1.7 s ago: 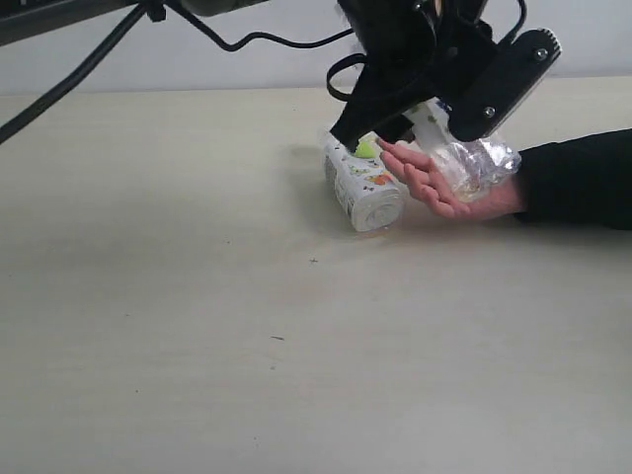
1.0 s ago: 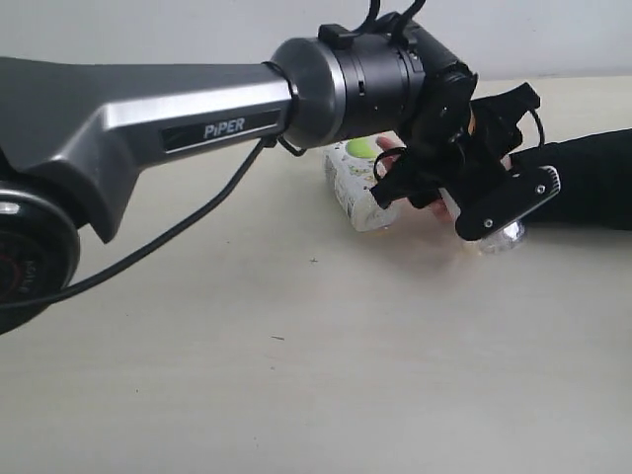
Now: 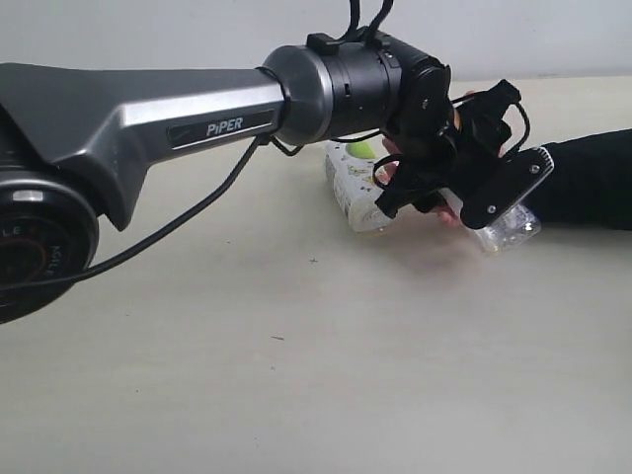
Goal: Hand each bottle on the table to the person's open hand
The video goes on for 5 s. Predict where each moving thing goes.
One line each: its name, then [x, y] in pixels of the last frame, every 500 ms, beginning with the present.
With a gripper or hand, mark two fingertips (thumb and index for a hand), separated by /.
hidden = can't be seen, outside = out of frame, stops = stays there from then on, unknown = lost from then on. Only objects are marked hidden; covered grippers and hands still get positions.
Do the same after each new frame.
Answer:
clear plastic bottle: [484, 199] [485, 194] [487, 189] [508, 148] [560, 53] hidden hidden hidden hidden hidden hidden
person's hand: [470, 94]/[383, 141] [469, 96]/[384, 142] [469, 98]/[384, 144] [488, 72]/[413, 111] [537, 5]/[484, 30] outside outside outside outside outside outside
robot's left gripper: [431, 125]/[393, 169] [427, 121]/[393, 168] [433, 113]/[394, 169] [467, 62]/[422, 129] [426, 26]/[426, 30] [374, 100]/[375, 101] [260, 127]/[260, 128] [23, 228]/[24, 229] outside outside outside

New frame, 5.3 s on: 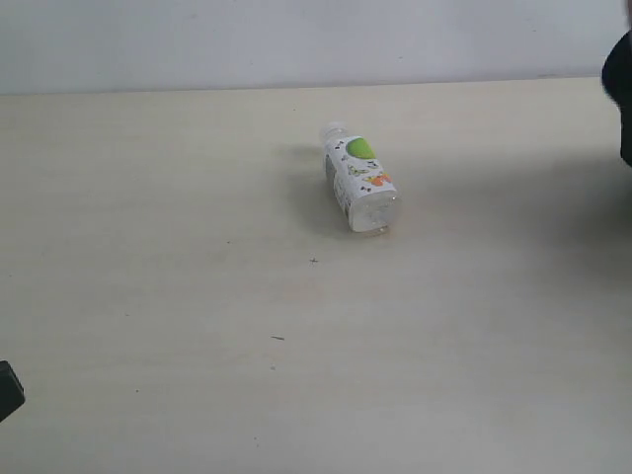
bottle with white fruit label: [359, 180] [359, 180] [359, 180] [359, 180] [359, 180] [359, 180] [359, 180] [359, 180] [359, 180] [359, 180] [354, 162]
person's hand: outside outside [460, 89]/[376, 136] [461, 88]/[377, 134] [460, 89]/[378, 138] [467, 89]/[383, 145] [475, 88]/[389, 152] [480, 86]/[390, 156] [475, 88]/[385, 152] [473, 89]/[383, 152] [471, 89]/[388, 155]
robot's right gripper: outside outside outside outside [462, 65]/[463, 65] [381, 118]/[382, 118] [342, 148]/[346, 146] [304, 162]/[346, 139] [295, 175]/[343, 149] [271, 186]/[331, 155] [274, 211]/[328, 182]

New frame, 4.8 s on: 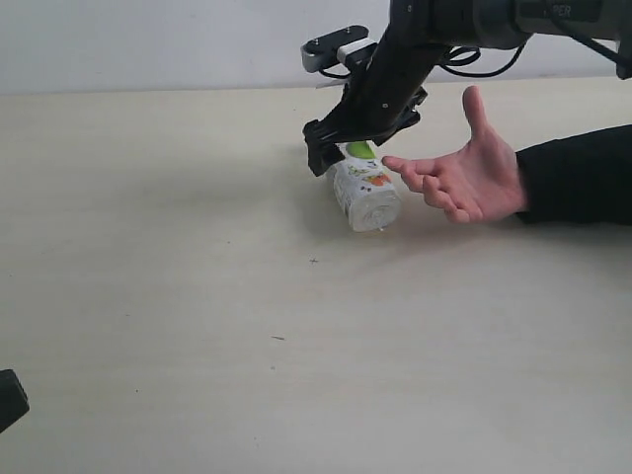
bottle with white fruit label: [359, 180] [346, 135] [394, 92] [460, 125] [486, 166] [469, 181] [465, 185] [463, 176] [524, 117] hidden hidden
person's hand: [472, 89]/[384, 160] [469, 90]/[393, 148] [470, 95]/[394, 144] [474, 101]/[394, 144] [480, 113]/[398, 144] [480, 136]/[396, 161] [478, 136]/[397, 160] [468, 125]/[399, 151] [542, 66]/[461, 72] outside outside
robot's right gripper: [272, 203]/[329, 173] [278, 200]/[315, 182] [285, 76]/[335, 62] [366, 124]/[418, 106] [387, 175]/[434, 153] [376, 195]/[420, 172] [377, 199]/[421, 176] [367, 202]/[438, 165] [436, 65]/[486, 46] [570, 156]/[572, 156] [572, 205]/[573, 204]

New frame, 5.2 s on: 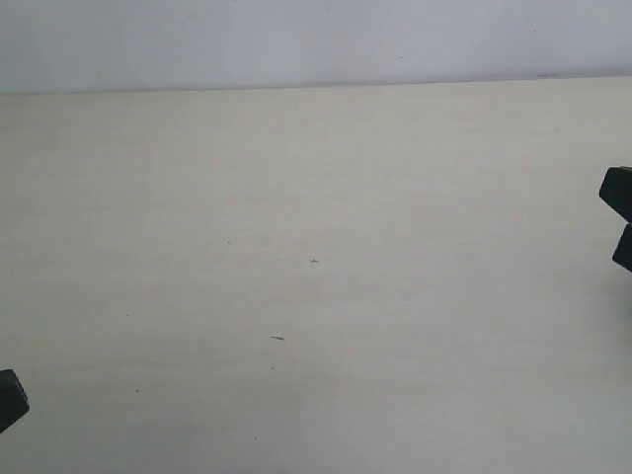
robot's left gripper: [1, 358]/[1, 359] [1, 358]/[1, 359] [1, 358]/[1, 359] [1, 358]/[1, 359] [1, 358]/[1, 359] [1, 358]/[1, 359] outside outside outside outside outside
robot's right gripper: [572, 204]/[573, 204] [577, 200]/[579, 200] outside outside stops

